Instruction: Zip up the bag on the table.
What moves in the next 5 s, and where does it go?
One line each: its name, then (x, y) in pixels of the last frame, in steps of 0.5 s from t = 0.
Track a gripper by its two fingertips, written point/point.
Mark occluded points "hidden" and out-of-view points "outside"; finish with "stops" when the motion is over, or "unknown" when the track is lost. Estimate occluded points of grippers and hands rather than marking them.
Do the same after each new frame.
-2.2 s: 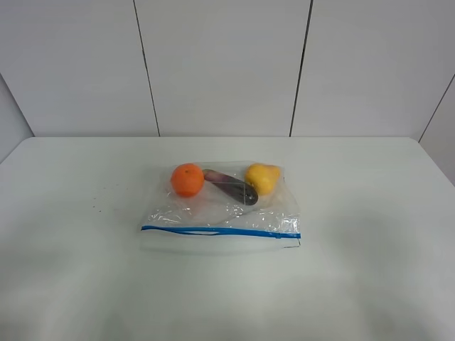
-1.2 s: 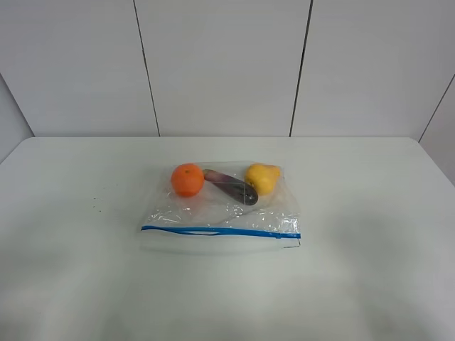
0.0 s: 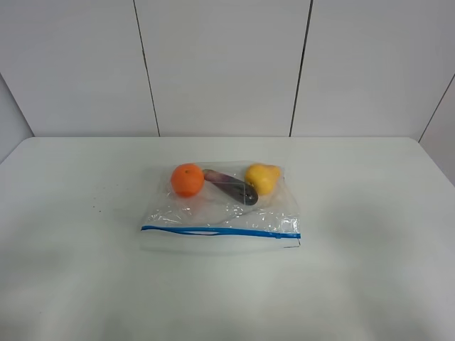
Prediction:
right gripper: outside outside (318, 218)/(352, 224) (296, 223)/(322, 231) (290, 220)/(310, 230) (287, 220)/(307, 232) (285, 220)/(303, 233) (275, 221)/(293, 233) (267, 221)/(286, 232) (274, 223)/(279, 229) (276, 224)/(278, 229)

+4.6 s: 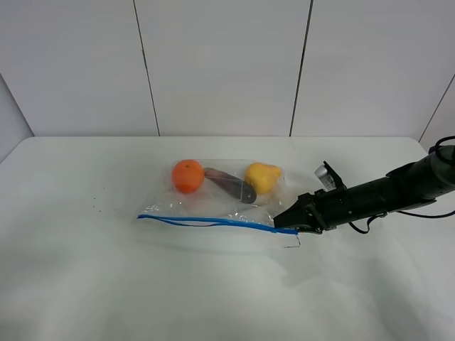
clear zip bag with blue zipper and produce inside: (220, 195) (220, 195) (218, 194) (215, 192) (215, 182) (220, 177) stops
left gripper: outside outside outside outside outside outside outside (0, 75)/(23, 114) (44, 106)/(68, 150) (117, 154)/(140, 222) (203, 116)/(227, 212)
right gripper: (274, 223)/(278, 229) (276, 224)/(279, 229) (273, 222)/(275, 227) (269, 219)/(272, 224) (269, 199)/(270, 204) (270, 187)/(271, 192) stops

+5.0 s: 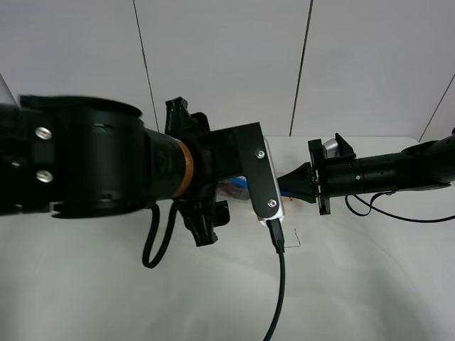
left gripper: (203, 116)/(227, 212) (239, 137)/(254, 224) (273, 158)/(278, 235) (270, 168)/(274, 221) (268, 178)/(270, 207) (265, 188)/(266, 194) (264, 188)/(265, 194) (263, 189)/(264, 193) (261, 188)/(262, 192) (259, 187)/(260, 191) (242, 178)/(243, 182)

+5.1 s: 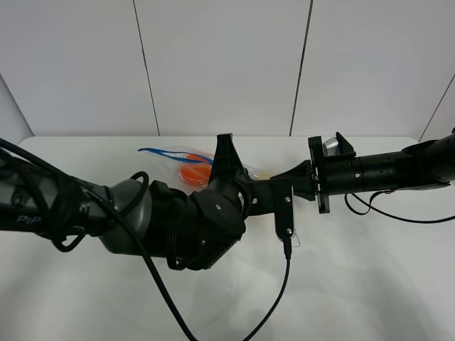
left gripper: (237, 175)/(238, 180) (217, 167)/(218, 171) (195, 159)/(195, 163) (175, 151)/(175, 156) (166, 148)/(167, 152) (160, 147)/(161, 151) (156, 142)/(158, 152) (148, 129)/(158, 161) (137, 119)/(156, 168) (125, 111)/(152, 165) (119, 81)/(129, 117)

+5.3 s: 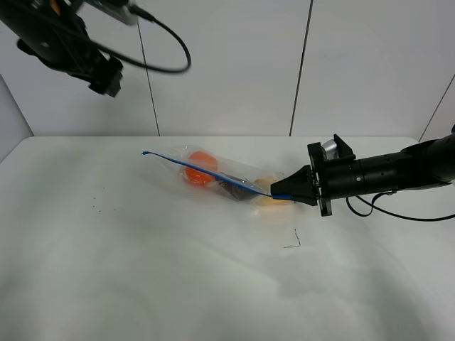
clear zip bag with blue zipper and produce inside: (223, 175) (223, 176) (223, 177) (223, 177) (223, 177) (223, 177) (223, 177) (223, 177) (222, 177) (221, 179) (219, 187)
left gripper: (116, 64)/(116, 91) (0, 28)/(8, 47) outside outside outside outside outside outside outside outside outside
right gripper: (270, 190)/(272, 195) (270, 190)/(272, 195) (271, 191)/(272, 196) (271, 191)/(272, 196) (271, 191)/(272, 196) (271, 191)/(272, 196) (271, 191)/(272, 196) (271, 191)/(272, 196) (270, 189)/(272, 196) (268, 183)/(275, 199) (267, 176)/(280, 206)

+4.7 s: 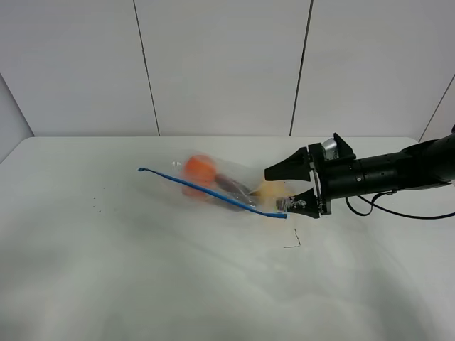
clear zip bag with blue zipper and produce inside: (219, 185) (219, 188) (219, 193) (220, 206) (220, 211) stops
right gripper: (265, 175)/(277, 205) (268, 177)/(282, 207) (284, 183)/(305, 209) (340, 203)/(380, 207) (375, 192)/(417, 192) (397, 165)/(434, 169) (419, 137)/(451, 146) outside outside outside outside

